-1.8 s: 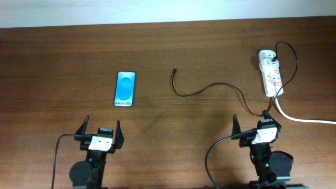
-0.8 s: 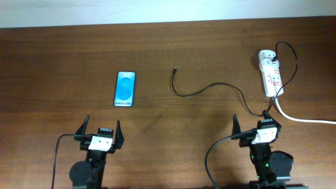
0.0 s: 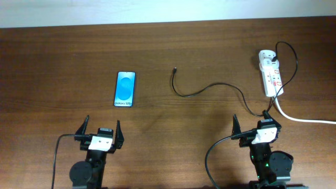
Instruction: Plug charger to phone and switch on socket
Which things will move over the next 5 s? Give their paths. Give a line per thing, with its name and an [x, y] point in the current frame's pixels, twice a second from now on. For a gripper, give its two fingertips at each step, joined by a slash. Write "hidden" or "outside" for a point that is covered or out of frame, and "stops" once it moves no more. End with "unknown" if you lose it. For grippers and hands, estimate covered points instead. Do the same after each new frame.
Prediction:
robot's left gripper: [88, 118]/[117, 121] [88, 118]/[117, 121] [88, 117]/[117, 121] [89, 113]/[119, 118] [83, 91]/[115, 98] [106, 66]/[129, 74] [113, 76]/[135, 76] [112, 84]/[135, 83] [113, 87]/[135, 86] [116, 90]/[138, 89] [116, 91]/[136, 91]

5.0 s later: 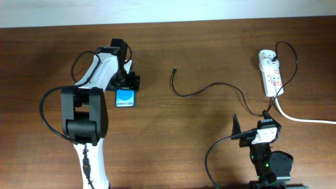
blue-screen smartphone: [125, 89] [126, 89] [127, 90] [127, 89] [127, 84] [131, 78] [140, 81] [152, 79] [163, 73] [165, 72] [154, 78]
robot's left gripper: [116, 91]/[136, 91] [118, 92]/[138, 90] [118, 93]/[138, 89] [119, 92]/[137, 89] [118, 80]/[135, 77] [121, 79]/[138, 74] [136, 83]/[151, 74] [149, 86]/[161, 71] [162, 81]/[169, 62] [163, 81]/[169, 62] [150, 87]/[158, 70]
robot's right gripper: [235, 115]/[263, 111] [235, 115]/[263, 111] [235, 115]/[263, 111] [235, 115]/[263, 111] [235, 115]/[263, 111] [235, 115]/[263, 111] [235, 115]/[263, 111] [235, 115]/[263, 111] [237, 114]/[262, 113] [226, 86]/[248, 86] [189, 84]/[205, 83]

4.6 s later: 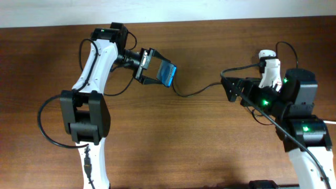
blue-screen smartphone: [165, 72] [151, 79] [152, 84] [156, 86] [159, 86] [168, 85] [179, 83] [193, 67] [195, 49] [187, 40] [177, 42]
robot's left gripper: [163, 81]/[169, 62] [148, 88]/[156, 72] [148, 92]/[157, 76] [154, 94]/[164, 78] [157, 95]/[167, 79] [161, 89]/[166, 82] [159, 76]/[161, 73] [162, 67]/[171, 56] [170, 55]/[171, 45] [170, 49]/[172, 37] [169, 43]/[172, 29]
robot's right gripper: [223, 80]/[245, 79] [180, 85]/[194, 86] [164, 86]/[173, 90] [163, 86]/[171, 90] [164, 87]/[170, 90] [167, 91]/[167, 91] [181, 87]/[181, 87] [198, 71]/[198, 71] [209, 50]/[209, 50] [190, 48]/[190, 48] [179, 50]/[179, 50]

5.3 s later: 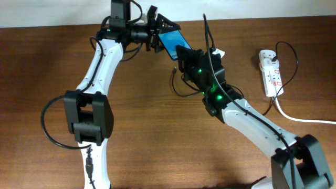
blue-screen smartphone: [174, 42] [174, 40] [173, 38] [161, 39] [135, 49] [135, 48] [135, 48] [135, 48] [135, 48] [142, 49] [145, 49]
black charger cable: [239, 90] [239, 90] [239, 90] [239, 90] [239, 90] [239, 90] [239, 90] [240, 90] [240, 89] [240, 94] [234, 98]
robot's left gripper: [175, 40]/[179, 27] [176, 36]/[178, 31] [177, 34]/[177, 32] [164, 29]/[165, 28] [140, 43]/[140, 43] [140, 42]/[140, 42] [140, 42]/[140, 42] [140, 42]/[140, 42] [140, 42]/[140, 42] [146, 42]/[146, 41] [149, 42]/[149, 42]
robot's right gripper: [178, 48]/[178, 48] [178, 46]/[178, 46] [178, 46]/[178, 46] [176, 42]/[182, 61] [199, 70]/[214, 78] [171, 63]/[183, 66] [169, 73]/[177, 76] [171, 74]/[172, 74] [182, 56]/[182, 56] [200, 63]/[200, 63] [174, 87]/[174, 87]

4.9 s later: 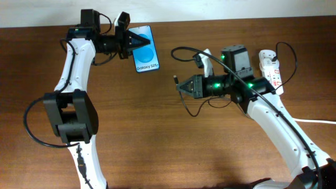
blue-screen smartphone: [144, 49] [149, 48] [152, 48] [154, 49] [150, 47] [153, 48] [155, 49] [155, 48] [159, 49] [158, 49] [150, 56]
black charger cable: [236, 99] [227, 94] [228, 94] [228, 94] [227, 94] [228, 94] [228, 94] [229, 93] [229, 93] [228, 94] [219, 101]
robot's left gripper: [149, 42]/[149, 42] [155, 41]/[155, 41] [161, 42]/[161, 42] [161, 42]/[161, 42] [156, 40]/[156, 40] [159, 41]/[159, 41] [162, 42]/[162, 42] [162, 42]/[162, 42] [165, 43]/[165, 43] [164, 43]/[164, 43] [155, 56]/[156, 55]
robot's right gripper: [178, 87]/[178, 87] [157, 85]/[157, 85] [160, 84]/[160, 84] [159, 83]/[159, 83] [157, 85]/[157, 85] [158, 84]/[158, 84] [161, 83]/[161, 83] [161, 81]/[162, 81] [162, 82]/[162, 82] [161, 78]/[166, 79] [179, 75]/[186, 76]

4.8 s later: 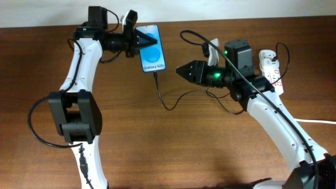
blue-screen smartphone: [151, 48] [150, 68] [152, 78] [149, 83] [148, 85] [143, 85] [140, 85] stops
black charger cable: [220, 100] [216, 103] [214, 102] stops
robot's left gripper: [156, 42]/[156, 41] [155, 64]/[155, 63] [157, 74]/[157, 74] [153, 81]/[154, 81] [149, 83]/[153, 81] [141, 83]/[148, 81] [132, 83]/[143, 82] [125, 74]/[137, 73] [112, 41]/[126, 40] [106, 55]/[119, 54] [108, 43]/[136, 43]
robot's right gripper: [177, 71]/[183, 73] [181, 79]/[188, 81] [184, 83]/[192, 85] [185, 84]/[193, 86] [185, 84]/[193, 86] [186, 84]/[194, 86] [186, 85]/[194, 86] [186, 85]/[194, 86] [218, 71]/[230, 74] [315, 78]/[330, 95] [307, 68]/[320, 81]

